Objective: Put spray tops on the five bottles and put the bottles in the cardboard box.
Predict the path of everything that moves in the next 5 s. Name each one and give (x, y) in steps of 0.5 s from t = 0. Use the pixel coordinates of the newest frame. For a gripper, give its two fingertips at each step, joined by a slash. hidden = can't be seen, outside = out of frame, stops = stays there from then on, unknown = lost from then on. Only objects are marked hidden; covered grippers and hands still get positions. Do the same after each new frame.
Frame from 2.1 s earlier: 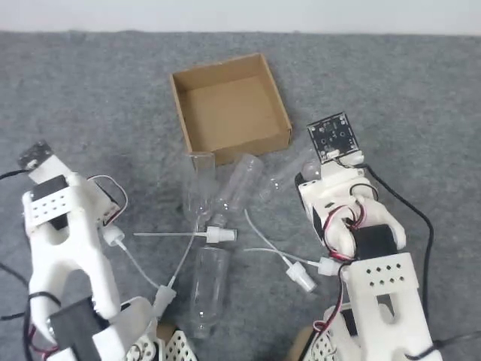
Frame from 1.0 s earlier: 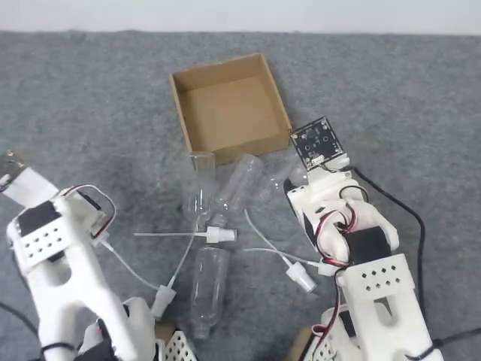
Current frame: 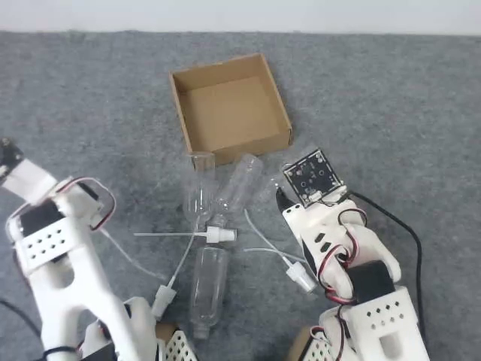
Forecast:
white spray top: (112, 238) (123, 211) (134, 195) (146, 182) (145, 186) (146, 181) (147, 176) (147, 175) (148, 174) (154, 175) (155, 174)
clear plastic bottle: (296, 186) (296, 185) (297, 184) (298, 182) (298, 182) (289, 186) (280, 192) (275, 197) (269, 202) stops
left gripper: (84, 224)/(96, 211) (94, 190)/(107, 177) (103, 168)/(116, 156) (111, 150)/(124, 138) (103, 149)/(114, 136) (94, 147)/(106, 134) (90, 149)/(102, 137) (89, 153)/(100, 141) (88, 158)/(98, 146) (96, 156)/(108, 144) (100, 154)/(112, 143)
right gripper: (278, 187)/(313, 171) (277, 183)/(311, 170) (276, 178)/(309, 168) (275, 173)/(307, 165) (275, 172)/(307, 165) (264, 177)/(297, 166) (254, 184)/(286, 167) (249, 190)/(278, 169) (243, 196)/(271, 171) (240, 206)/(264, 178) (237, 209)/(259, 180)

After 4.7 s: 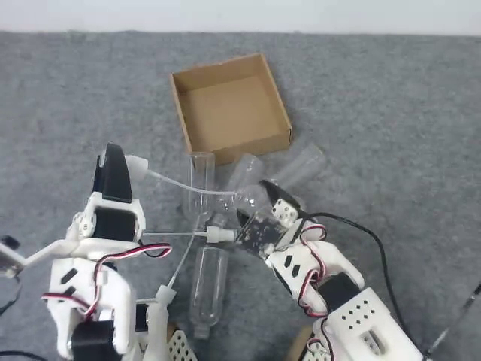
white spray top: (156, 175) (155, 174) (159, 176) (184, 183) (203, 187) (219, 191) (233, 196) (235, 195) (238, 196) (239, 194) (241, 191)
left gripper: (99, 156)/(111, 144) (100, 153)/(112, 142) (104, 156)/(115, 144) (133, 156)/(146, 146) (156, 154)/(171, 147) (179, 158)/(193, 153) (203, 168)/(218, 166) (206, 168)/(222, 167) (213, 172)/(230, 172) (221, 186)/(249, 187) (210, 189)/(247, 186)

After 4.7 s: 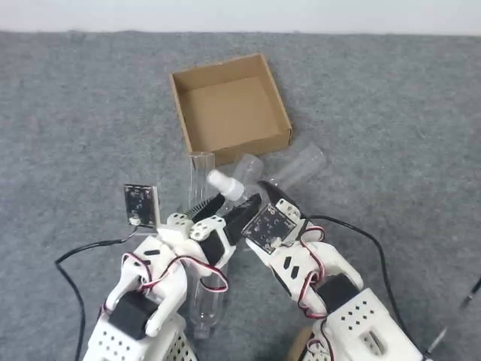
white spray top: (239, 193) (242, 190) (245, 186) (247, 183) (247, 183) (247, 183) (247, 183) (255, 179) (267, 172) (274, 168) (274, 167)
clear plastic bottle: (265, 207) (267, 204) (269, 201) (271, 199) (271, 199) (271, 199) (271, 199) (276, 196) (284, 191) (289, 188) (289, 187)
open cardboard box: (231, 110) (231, 110) (231, 110) (231, 110) (231, 110) (231, 110) (231, 110) (229, 111) (227, 114) (222, 121) (217, 130)
clear plastic bottle: (199, 190) (199, 190) (199, 190) (199, 190) (199, 190) (199, 190) (199, 190) (198, 192) (196, 197) (191, 203) (184, 210)
clear plastic bottle: (238, 188) (238, 188) (238, 188) (238, 188) (238, 188) (238, 188) (238, 188) (238, 189) (240, 191) (240, 197) (238, 203)
clear plastic bottle: (293, 171) (293, 171) (293, 171) (293, 171) (293, 171) (293, 171) (293, 171) (293, 171) (293, 171) (298, 174) (303, 179)
white spray top: (197, 235) (197, 235) (197, 235) (197, 235) (197, 235) (197, 235) (197, 235) (197, 238) (198, 243) (198, 249) (199, 253)
left gripper: (222, 194)/(259, 194) (201, 186)/(238, 180) (180, 177)/(217, 167) (162, 171)/(200, 156) (165, 166)/(205, 150) (162, 161)/(199, 145) (164, 155)/(197, 140) (167, 153)/(194, 141) (170, 153)/(188, 146) (168, 154)/(180, 152) (164, 154)/(174, 153)
right gripper: (237, 208)/(259, 181) (239, 203)/(263, 178) (242, 199)/(267, 175) (243, 196)/(270, 172) (243, 196)/(270, 172) (243, 196)/(270, 172) (243, 196)/(270, 172) (250, 192)/(277, 170) (260, 185)/(289, 167) (267, 181)/(297, 165) (267, 180)/(297, 163)

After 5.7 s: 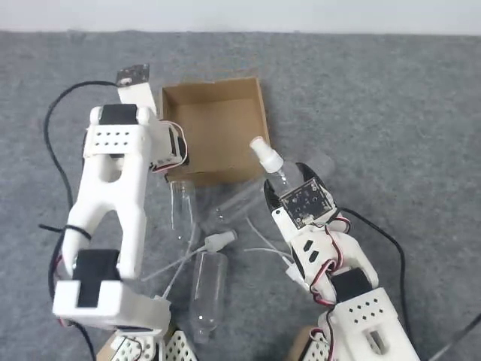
white spray top: (274, 166) (278, 158) (281, 150) (285, 142) (285, 132) (286, 123) (279, 97) (259, 71) (237, 57) (221, 53) (205, 49)
clear plastic bottle: (289, 187) (291, 180) (292, 173) (293, 167) (293, 159) (293, 152) (286, 128) (268, 101) (247, 85) (230, 80) (213, 75)
left gripper: (152, 161)/(186, 159) (138, 164)/(169, 159) (124, 167)/(152, 159) (110, 170)/(135, 159) (107, 171)/(132, 160) stops
right gripper: (267, 179)/(297, 162) (267, 171)/(299, 156) (267, 162)/(301, 149) (268, 154)/(303, 142) (266, 143)/(303, 130) (264, 132)/(303, 118) (255, 108)/(297, 94) (238, 87)/(279, 73) (218, 73)/(258, 59) (203, 68)/(240, 55) (187, 63)/(223, 51)

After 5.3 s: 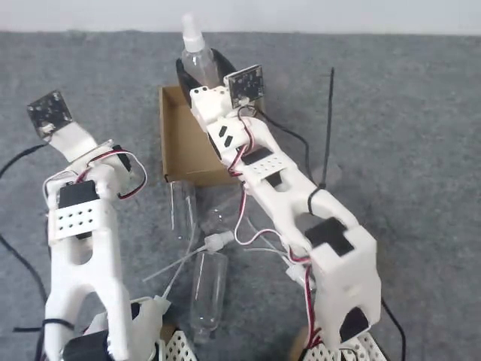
white spray top: (195, 47) (185, 59) (173, 79) (169, 84) (167, 82) (169, 79) (172, 75) stops
clear plastic bottle: (203, 71) (193, 82) (183, 98) (179, 101) (178, 100) stops
right gripper: (178, 59)/(213, 49) (169, 72)/(201, 61) (158, 88)/(186, 75) (155, 92)/(182, 79) (154, 90)/(181, 77) (156, 91)/(187, 75) (157, 92)/(190, 74) (161, 96)/(194, 79) (169, 104)/(202, 87) (175, 111)/(208, 93) (181, 113)/(216, 96)

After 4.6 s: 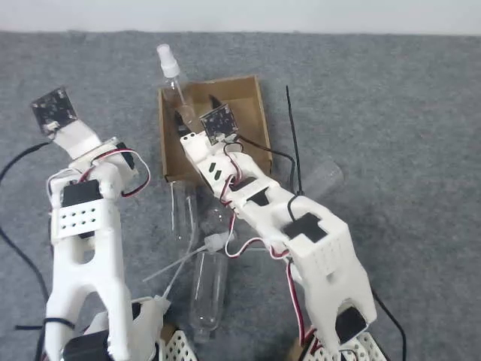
right gripper: (176, 111)/(210, 94) (182, 114)/(217, 97) (189, 114)/(226, 96) (194, 114)/(231, 96) (199, 119)/(235, 102) (208, 133)/(243, 117) (223, 162)/(254, 143) (235, 198)/(257, 171) (239, 230)/(248, 194) (238, 226)/(238, 192) (239, 220)/(232, 188)

